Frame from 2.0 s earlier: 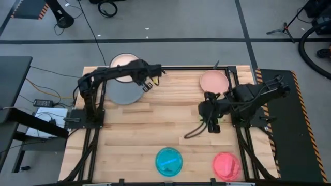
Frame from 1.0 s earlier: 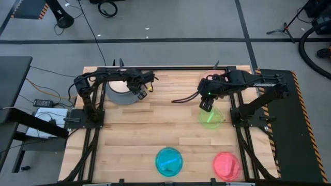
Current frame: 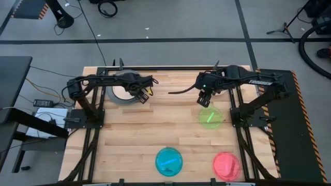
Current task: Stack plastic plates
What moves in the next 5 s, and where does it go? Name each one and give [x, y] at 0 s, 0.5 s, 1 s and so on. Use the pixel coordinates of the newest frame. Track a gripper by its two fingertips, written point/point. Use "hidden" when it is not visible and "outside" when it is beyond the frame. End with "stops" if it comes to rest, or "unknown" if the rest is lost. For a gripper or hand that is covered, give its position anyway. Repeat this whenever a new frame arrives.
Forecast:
opaque pale pink plate: [214, 83] [215, 83] [215, 83] [215, 83] [216, 82] [216, 82] [217, 82] [202, 77] [143, 78] [130, 81] [123, 82]
robot's left gripper: [135, 92]/[138, 96] [124, 86]/[129, 88] [128, 81]/[133, 82] [143, 79]/[147, 79] [157, 81]/[160, 83] [147, 77]/[149, 80] [140, 78]/[142, 81] [129, 79]/[132, 83] [112, 85]/[115, 89] stops
robot's right gripper: [200, 95]/[203, 89] [198, 94]/[200, 87] [198, 94]/[201, 88] [202, 89]/[206, 84] [205, 88]/[210, 85] [201, 94]/[206, 90] [205, 91]/[205, 91] [186, 86]/[186, 86] [152, 90]/[152, 90] [139, 96]/[139, 96] [132, 94]/[132, 94]

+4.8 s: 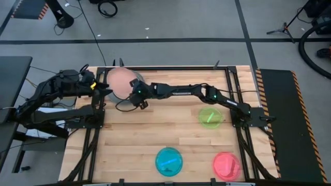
translucent green plate: [210, 117] [210, 117] [210, 117] [210, 117] [210, 117] [210, 117] [211, 118] [212, 118] [213, 117] [205, 116] [188, 119]
robot's left gripper: [111, 86]/[114, 91] [112, 86]/[115, 90] [114, 82]/[117, 86] [116, 84]/[120, 88] [115, 82]/[120, 87] [128, 75]/[131, 80] [121, 68]/[124, 74] [134, 70]/[134, 76] [141, 68]/[143, 74] [139, 71]/[141, 77] [135, 73]/[137, 79]
robot's right gripper: [131, 94]/[131, 94] [133, 94]/[133, 93] [132, 94]/[132, 91] [140, 93]/[139, 87] [165, 98]/[169, 93] [184, 118]/[188, 114] [198, 121]/[202, 118] [197, 123]/[201, 120] [201, 122]/[204, 120] [200, 120]/[200, 120] [186, 125]/[186, 125]

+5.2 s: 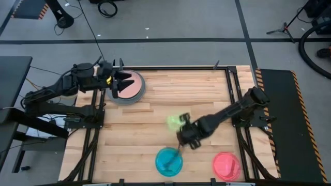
translucent green plate: [179, 122] [173, 146] [170, 156] [170, 160] [169, 162] [167, 161] stops
robot's left gripper: [133, 75]/[135, 81] [124, 80]/[126, 86] [125, 78]/[126, 84] [126, 77]/[127, 83] [132, 80]/[132, 86] [141, 93]/[139, 101] [145, 113]/[141, 122] [143, 113]/[139, 123] [139, 111]/[134, 121] stops
robot's right gripper: [183, 131]/[183, 131] [182, 150]/[182, 150] [184, 158]/[184, 158] [184, 161]/[184, 161] [184, 165]/[183, 165] [182, 161]/[180, 161] [189, 165]/[184, 161] [200, 171]/[205, 168] [207, 162]/[213, 161] [213, 164]/[217, 164] [210, 172]/[214, 171]

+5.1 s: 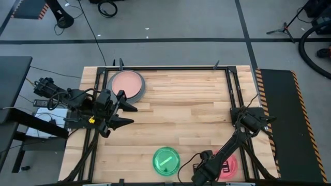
translucent bright pink plate: [224, 164] [225, 162] [227, 161] [199, 159] [171, 157] [170, 167] [167, 159] [166, 161] [166, 161] stops
robot's left gripper: [138, 110]/[133, 121] [138, 110]/[133, 121] [131, 106]/[126, 117] [134, 111]/[130, 121] [139, 112]/[137, 121] [139, 121]/[137, 130] [145, 141]/[144, 151] [150, 146]/[153, 154] [153, 152]/[158, 158] [153, 150]/[159, 156] [156, 156]/[161, 161]
robot's right gripper: [211, 170]/[215, 170] [215, 168]/[218, 167] [216, 165]/[216, 165] [212, 155]/[212, 155] [183, 163]/[183, 163] [183, 169]/[183, 169] [179, 163]/[178, 162] [179, 166]/[177, 165] [186, 167]/[182, 161] [195, 171]/[192, 165] [194, 169]/[191, 163]

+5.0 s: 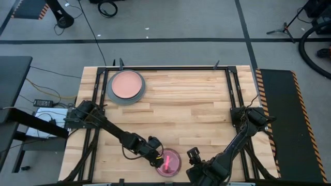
translucent green plate: [168, 162] [171, 152] [162, 112] [136, 81] [124, 74] [128, 82] stops
translucent teal plate: [168, 163] [171, 152] [162, 113] [136, 81] [124, 75] [128, 82] stops
translucent bright pink plate: [168, 162] [171, 152] [162, 112] [136, 80] [124, 74] [128, 81] [127, 83] stops
robot's left gripper: [156, 156]/[161, 161] [160, 150]/[161, 150] [151, 104]/[151, 104] [127, 77]/[127, 77] [113, 77]/[113, 77] [119, 90]/[119, 90] [119, 92]/[119, 92] [119, 93]/[120, 92] [119, 91]/[121, 88] [124, 89]/[127, 86] [129, 91]/[130, 91]
robot's right gripper: [194, 169]/[191, 163] [197, 156]/[195, 150] [206, 145]/[205, 138] [212, 153]/[211, 146] [212, 150]/[212, 144] [215, 155]/[215, 149] [210, 153]/[210, 146] [209, 153]/[208, 147] [209, 154]/[208, 148] [203, 147]/[203, 143] [191, 140]/[191, 139]

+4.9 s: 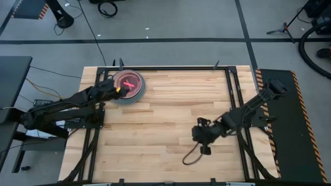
robot's left gripper: [128, 90]/[130, 90] [131, 94]/[131, 94] [128, 97]/[128, 98] [127, 100]/[127, 100] [126, 97]/[126, 98] [124, 105]/[124, 106] [125, 109]/[125, 110] [131, 108]/[131, 109] [128, 110]/[128, 111] stops
robot's right gripper: [194, 141]/[193, 140] [177, 124]/[177, 124] [174, 110]/[174, 110] [190, 99]/[190, 99] [200, 101]/[200, 101] [213, 106]/[213, 106] [212, 104]/[211, 104] [209, 106]/[209, 105] [209, 107]/[209, 106] [207, 103]/[207, 102] [204, 108]/[204, 107]

